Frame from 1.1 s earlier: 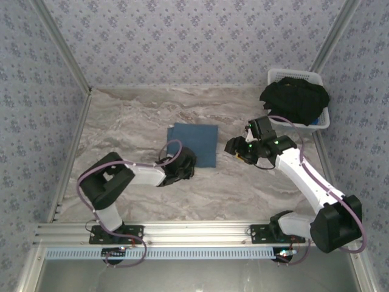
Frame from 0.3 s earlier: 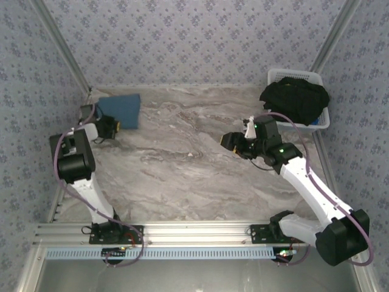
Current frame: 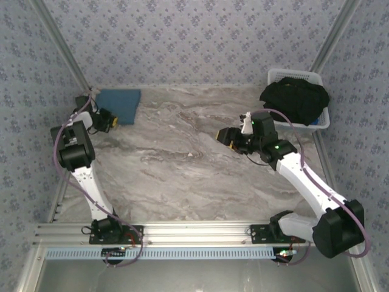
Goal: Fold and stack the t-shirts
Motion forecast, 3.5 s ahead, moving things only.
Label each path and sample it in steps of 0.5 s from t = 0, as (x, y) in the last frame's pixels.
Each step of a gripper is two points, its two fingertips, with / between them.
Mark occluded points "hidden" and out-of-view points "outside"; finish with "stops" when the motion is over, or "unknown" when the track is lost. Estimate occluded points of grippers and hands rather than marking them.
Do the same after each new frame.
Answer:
robot's left gripper: (116, 120)/(116, 119) (117, 118)/(117, 117) (114, 123)/(118, 106) (94, 118)/(108, 101) (98, 152)/(118, 144) (100, 143)/(120, 137) (107, 141)/(127, 137) (109, 140)/(129, 137)
robot's right gripper: (216, 136)/(223, 141) (215, 124)/(222, 129) (219, 120)/(228, 125) (228, 116)/(244, 122) (259, 144)/(282, 147) (262, 142)/(283, 145) (262, 137)/(283, 139) (261, 137)/(282, 139)

